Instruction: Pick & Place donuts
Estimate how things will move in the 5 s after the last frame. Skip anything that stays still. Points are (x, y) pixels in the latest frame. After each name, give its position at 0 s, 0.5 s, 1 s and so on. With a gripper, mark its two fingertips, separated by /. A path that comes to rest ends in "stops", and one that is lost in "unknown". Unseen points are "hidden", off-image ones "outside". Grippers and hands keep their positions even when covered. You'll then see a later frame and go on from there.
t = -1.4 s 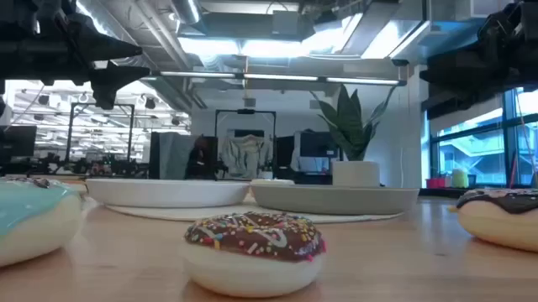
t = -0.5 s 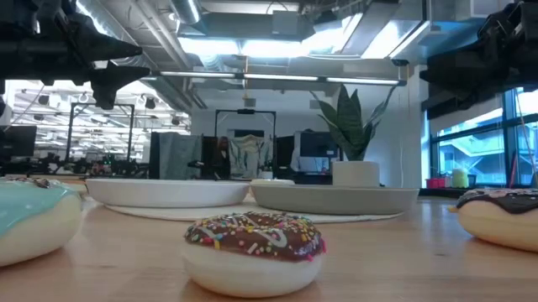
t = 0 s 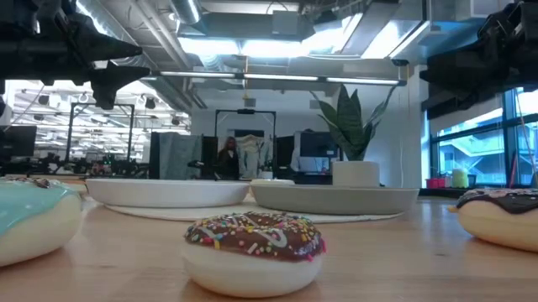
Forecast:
robot's left gripper: (148, 70)/(142, 54) (148, 70)/(142, 54) (148, 70)/(142, 54) (148, 70)/(142, 54) (149, 71)/(143, 55) (150, 78)/(149, 65) (150, 80)/(149, 67) (150, 89)/(149, 76) stops
robot's right gripper: (425, 63)/(419, 75) (425, 63)/(419, 75) (425, 63)/(419, 75) (425, 63)/(419, 75) (426, 64)/(419, 78) (426, 64)/(417, 85) (421, 82)/(414, 103) (404, 51)/(401, 78) (485, 120)/(493, 129) (530, 180)/outside (536, 204)/outside

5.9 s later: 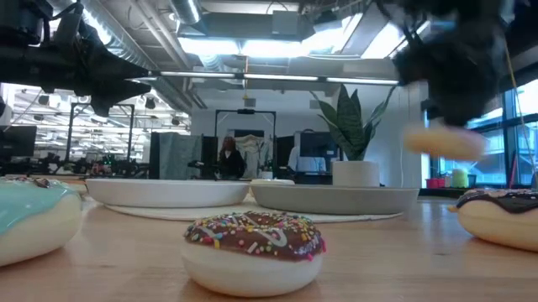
pink iced donut: (445, 143) (329, 119) (321, 180) stops
small orange donut: (70, 189) (70, 189) (70, 189) (70, 189) (70, 189) (70, 189) (71, 189) (73, 189) (75, 188) (75, 188) (92, 179)
robot's left gripper: (150, 88)/(148, 76) (150, 88)/(148, 76) (150, 88)/(148, 76) (150, 88)/(147, 75) (144, 89)/(146, 79) (72, 164)/(83, 163) (54, 182)/(66, 185) (61, 182)/(73, 185) (64, 179)/(77, 180) (72, 184)/(82, 185) (74, 186)/(76, 187)
robot's right gripper: (441, 143)/(441, 146) (330, 119)/(332, 121) (324, 179)/(325, 180) (325, 181)/(328, 182) (333, 134)/(338, 141) (334, 91)/(338, 101) stops

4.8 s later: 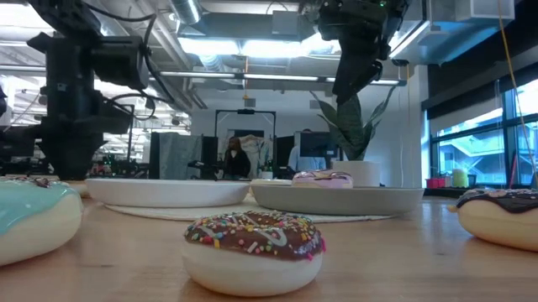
small orange donut: (73, 189) (119, 165) (176, 150) (183, 174) (182, 176) (182, 176) (181, 177) (176, 181) (172, 185) stops
robot's left gripper: (71, 188)/(76, 188) (123, 160)/(124, 160) (175, 154)/(175, 154) (176, 179)/(176, 178) (178, 177)/(178, 177) (178, 177)/(179, 177) (173, 178)/(175, 178) (169, 177)/(172, 177) (189, 123)/(193, 122) (192, 116)/(197, 115) (192, 116)/(197, 115)
robot's right gripper: (334, 95)/(338, 104) (336, 96)/(339, 105) (331, 93)/(335, 102) (330, 93)/(334, 102) (330, 93)/(334, 102) (330, 93)/(334, 102) (330, 93)/(334, 102) (330, 93)/(334, 102) (301, 96)/(307, 105) (282, 168)/(293, 169) (277, 181)/(289, 183)

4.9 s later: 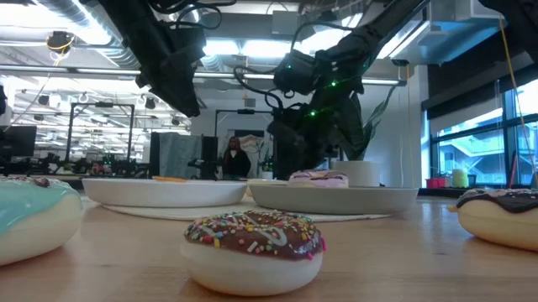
pink iced donut: (319, 183) (313, 183) (309, 183) (306, 183) stops
small orange donut: (169, 185) (164, 185) (159, 185) (154, 185) stops
white iced donut: (268, 189) (262, 189) (255, 188) (251, 187) (249, 187) (253, 159) (304, 127) (328, 159) (333, 183) (333, 189) (333, 189)
white plate: (164, 192) (160, 192) (156, 192) (151, 192) stops
grey plate: (333, 199) (330, 199) (326, 198) (323, 198) stops
white placemat: (248, 209) (244, 209) (239, 208) (235, 208) stops
robot's left gripper: (192, 116)/(197, 115) (192, 116)/(196, 116) (191, 116)/(196, 116) (192, 116)/(196, 116) (191, 116)/(196, 116) (188, 118)/(192, 118) (172, 118)/(176, 119) (171, 117)/(175, 117) (171, 116)/(175, 116) (171, 116)/(175, 117) (178, 116)/(182, 117)
robot's right gripper: (279, 181)/(291, 182) (272, 181)/(282, 184) (267, 178)/(277, 181) (261, 187)/(270, 189) (261, 183)/(263, 184) (257, 150)/(258, 150) (314, 103)/(314, 105) (337, 158)/(338, 159) (342, 170)/(345, 172) (330, 159)/(340, 168) (459, 138)/(445, 153)

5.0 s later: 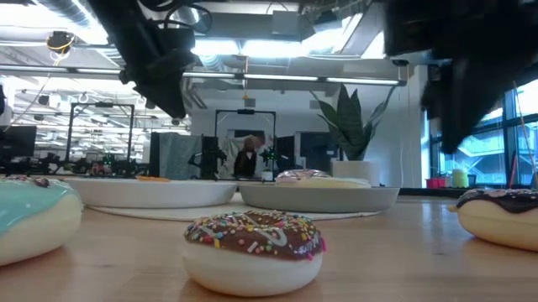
dark chocolate drizzled donut: (514, 219) (516, 215) (517, 211) (454, 185) (365, 154) (351, 156) (352, 161) (358, 170) stops
robot's right gripper: (459, 138)/(445, 153) (517, 177)/(492, 180) outside/(510, 220) (500, 187)/(492, 188) (362, 156)/(362, 155) (344, 158)/(343, 159) (346, 161)/(346, 162) (349, 172)/(348, 172) (352, 172)/(349, 173) (355, 173)/(352, 174) (358, 174)/(354, 175)

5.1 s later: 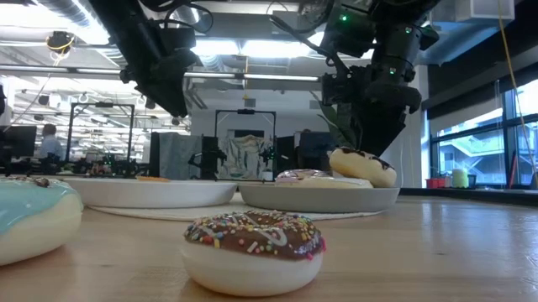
robot's left gripper: (179, 115)/(184, 116) (179, 115)/(184, 116) (179, 116)/(183, 117) (109, 133)/(110, 131) outside outside outside outside outside outside outside
robot's right gripper: (359, 174)/(355, 175) (363, 175)/(358, 176) (368, 123)/(366, 131) (358, 83)/(361, 91) (349, 75)/(352, 83) (351, 81)/(356, 89) stops

